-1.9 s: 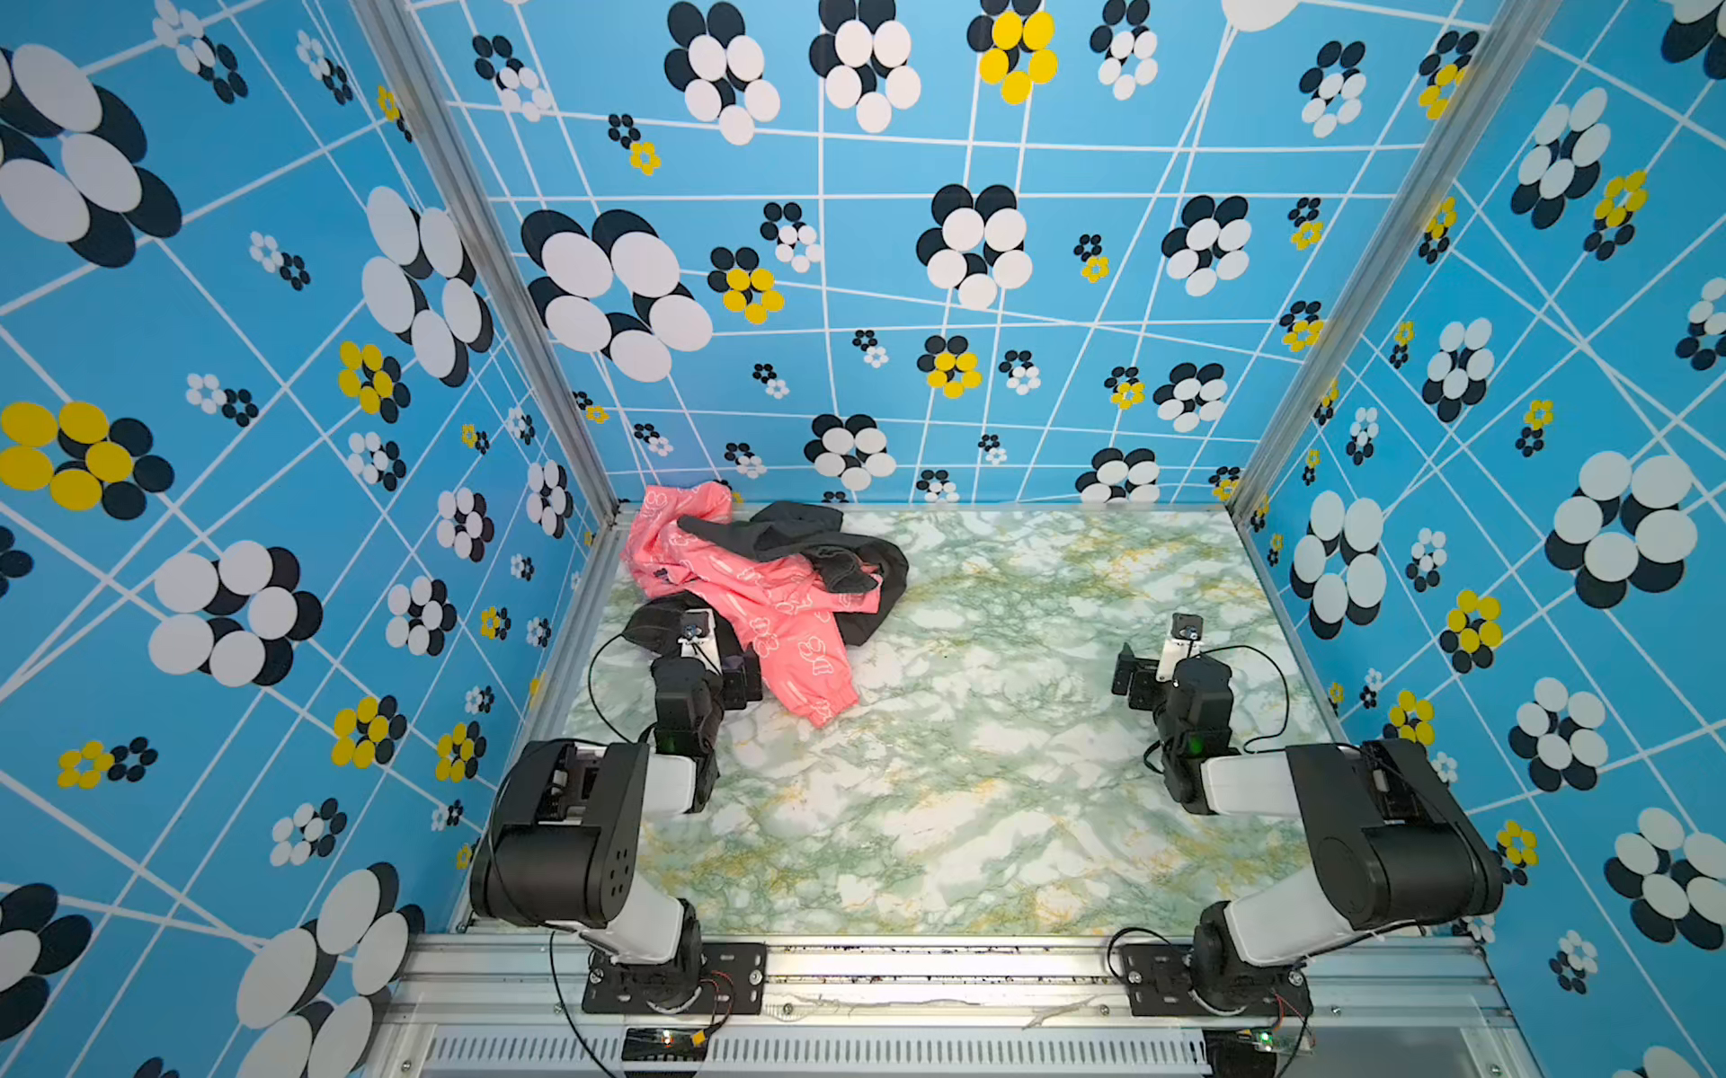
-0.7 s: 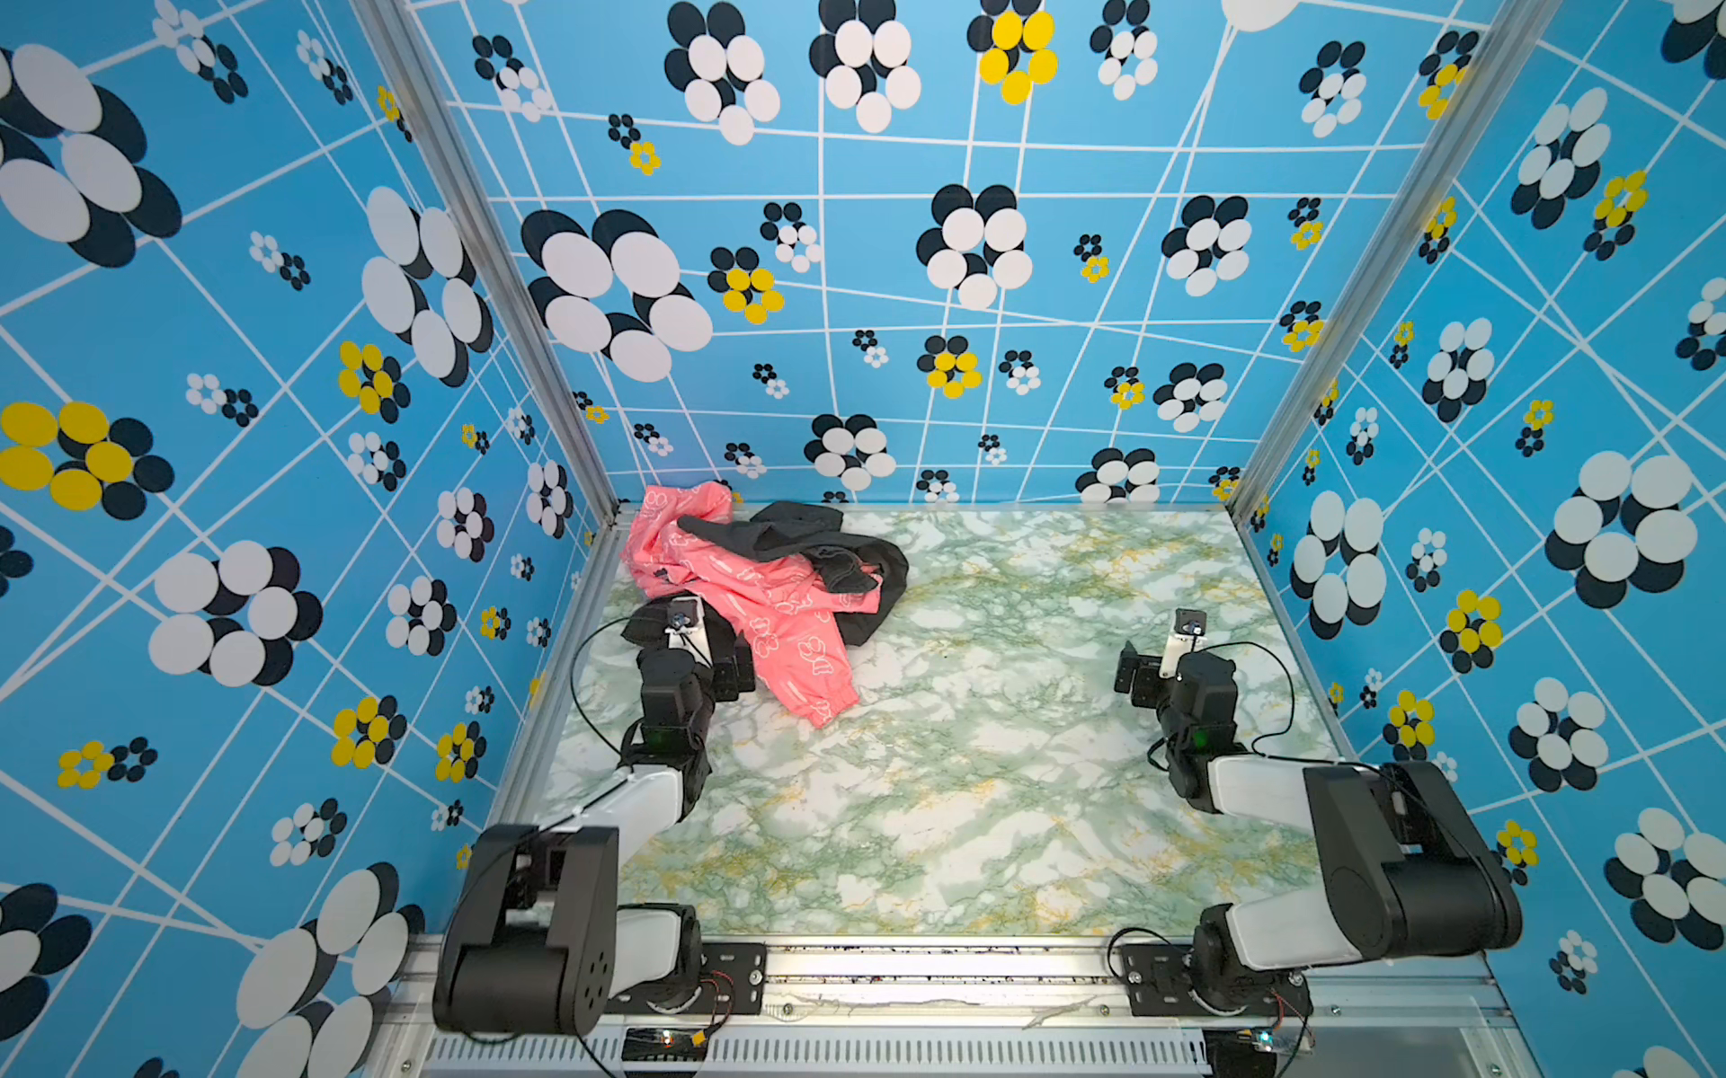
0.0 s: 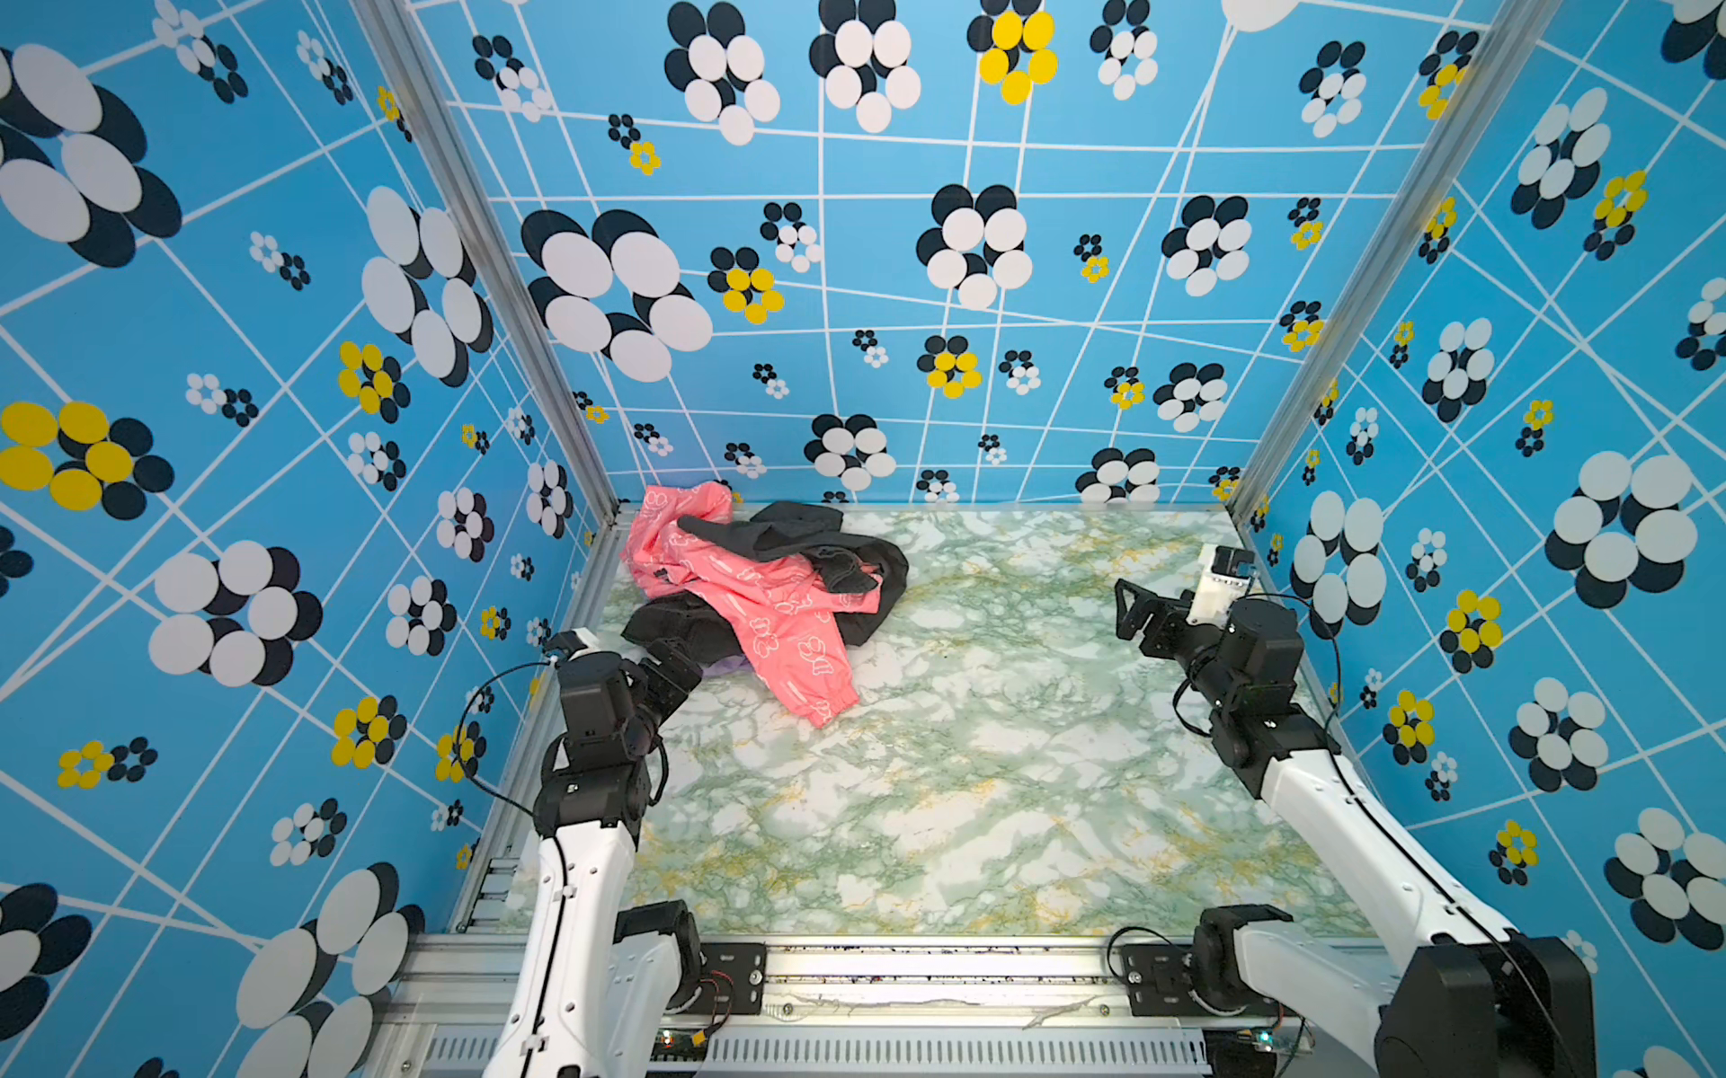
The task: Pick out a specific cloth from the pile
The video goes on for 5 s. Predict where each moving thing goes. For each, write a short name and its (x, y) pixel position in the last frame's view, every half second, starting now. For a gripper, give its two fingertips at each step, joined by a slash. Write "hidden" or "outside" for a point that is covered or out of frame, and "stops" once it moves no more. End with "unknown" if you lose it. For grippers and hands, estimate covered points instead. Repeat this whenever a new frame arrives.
purple shirt: (717, 628) (717, 628) (717, 628) (717, 628) (716, 627) (702, 620) (686, 609) (703, 539) (831, 643) (857, 672) (858, 674)
robot's left gripper: (639, 687)/(681, 642) (679, 715)/(695, 667) (691, 693)/(695, 664) (696, 681)/(697, 665) (697, 665)/(697, 665) (663, 588)/(663, 587) (638, 484)/(638, 484) (695, 360)/(696, 360) (914, 496)/(935, 495) (795, 574)/(868, 572) (706, 690)/(773, 664)
robot's right gripper: (1120, 584)/(1181, 593) (1050, 607)/(1104, 601) (1039, 609)/(1093, 600) (1042, 612)/(1096, 602) (1043, 612)/(1097, 602) (1043, 612)/(1097, 602) (1044, 614)/(1099, 604) (1049, 612)/(1104, 601) (1072, 598)/(1133, 592) (1057, 610)/(1115, 602) (961, 638)/(1011, 607)

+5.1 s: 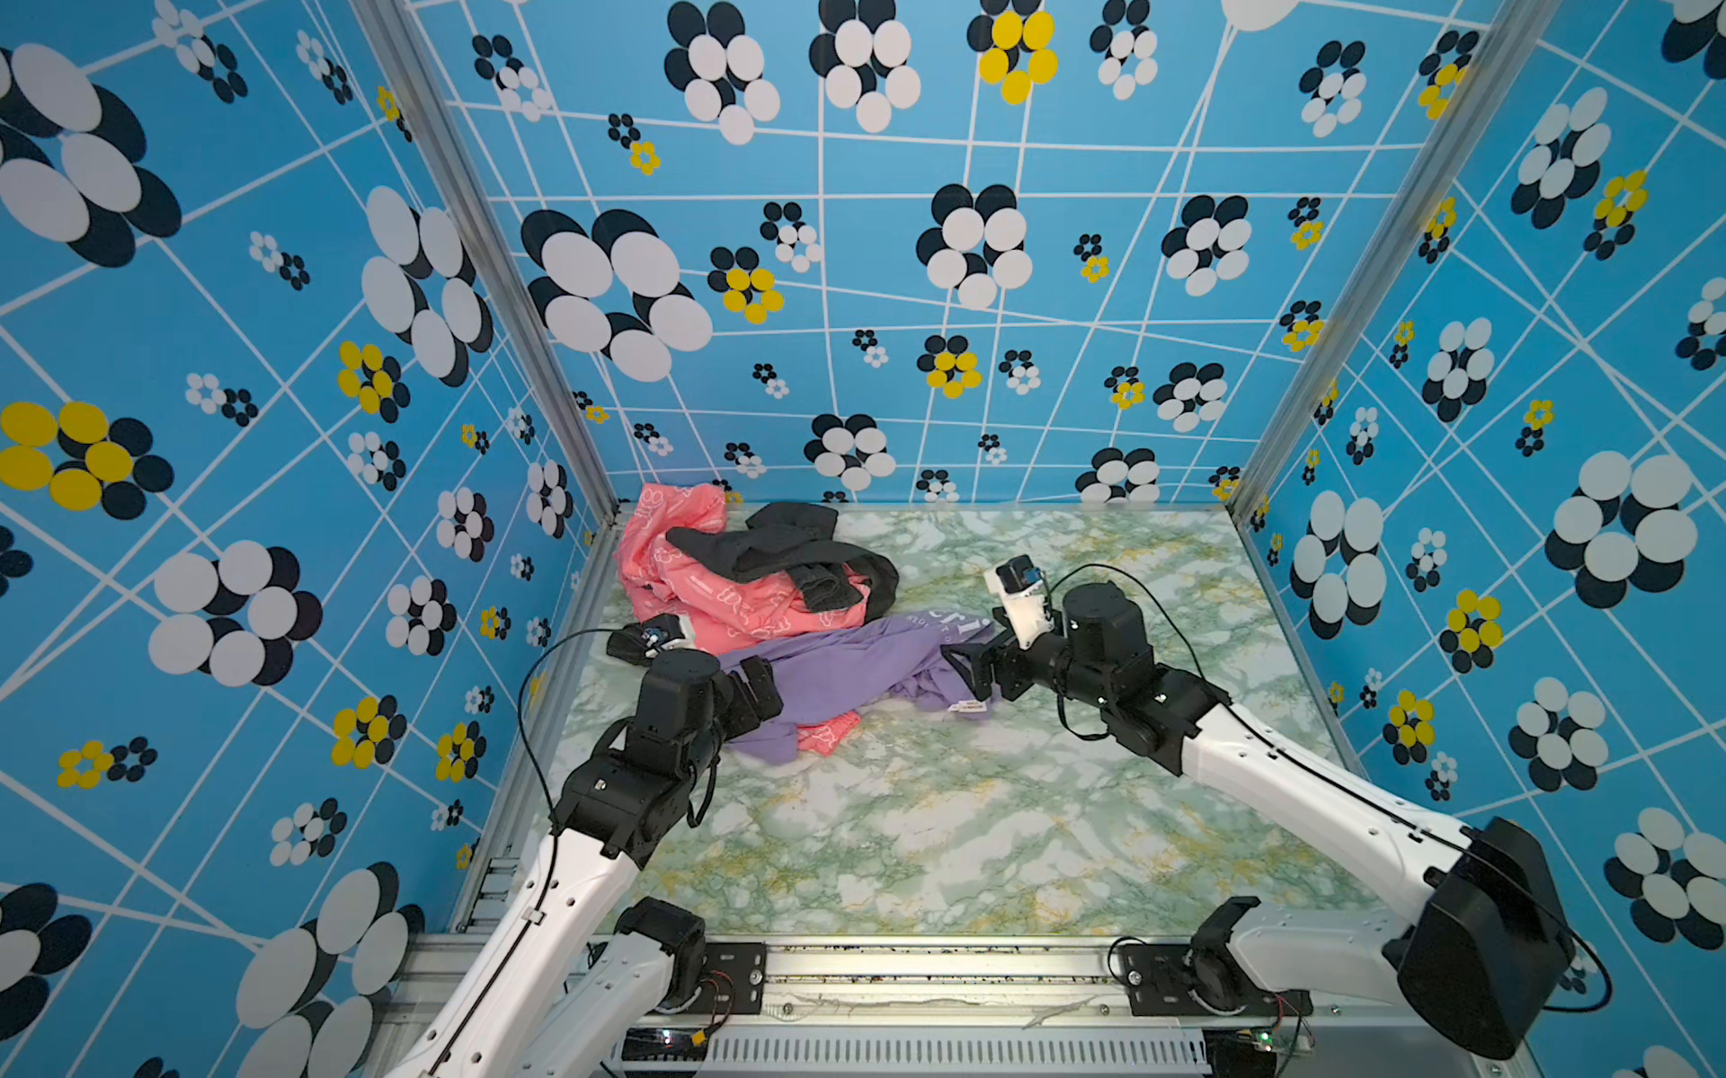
purple shirt: (858, 674) (858, 674) (850, 679) (844, 679) (841, 676) (911, 617) (1046, 577) (1166, 493) (1156, 509) (1143, 559) (1141, 571)
robot's left gripper: (702, 692)/(768, 665) (670, 709)/(730, 669) (644, 726)/(701, 678) (644, 734)/(700, 686) (653, 730)/(704, 681) stops
robot's right gripper: (944, 649)/(992, 614) (843, 734)/(875, 675) (798, 719)/(818, 685) (797, 726)/(807, 711) (803, 685)/(803, 685) (917, 508)/(917, 508) (1146, 442)/(1146, 442) (1183, 338)/(1184, 338) (1180, 360)/(1180, 361) (1203, 397)/(1254, 427) (1213, 376)/(1261, 412)

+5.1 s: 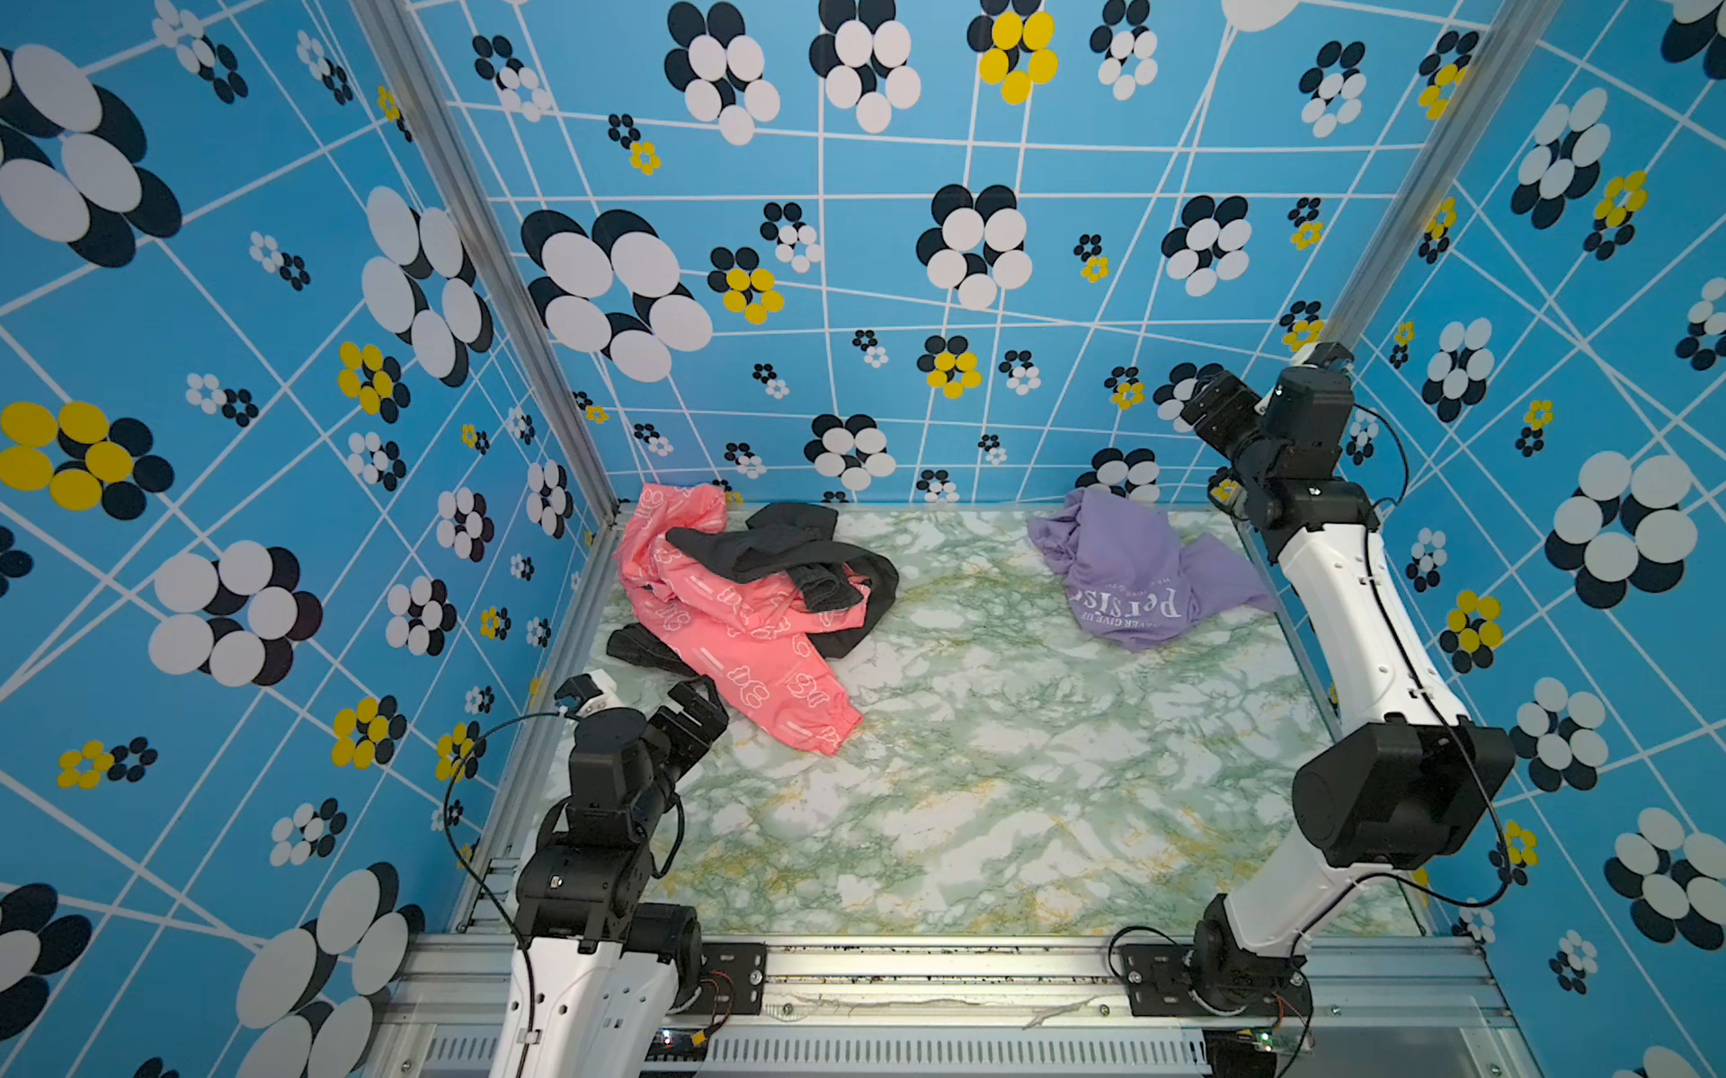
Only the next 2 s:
robot's left gripper: (661, 728)/(709, 680) (648, 703)/(708, 666) (642, 659)/(709, 637) (667, 659)/(732, 649) (679, 654)/(743, 648)
robot's right gripper: (1202, 382)/(1249, 418) (1152, 565)/(1213, 590) (1166, 640)/(1234, 661) (1138, 662)/(1202, 673) (1130, 644)/(1194, 651)

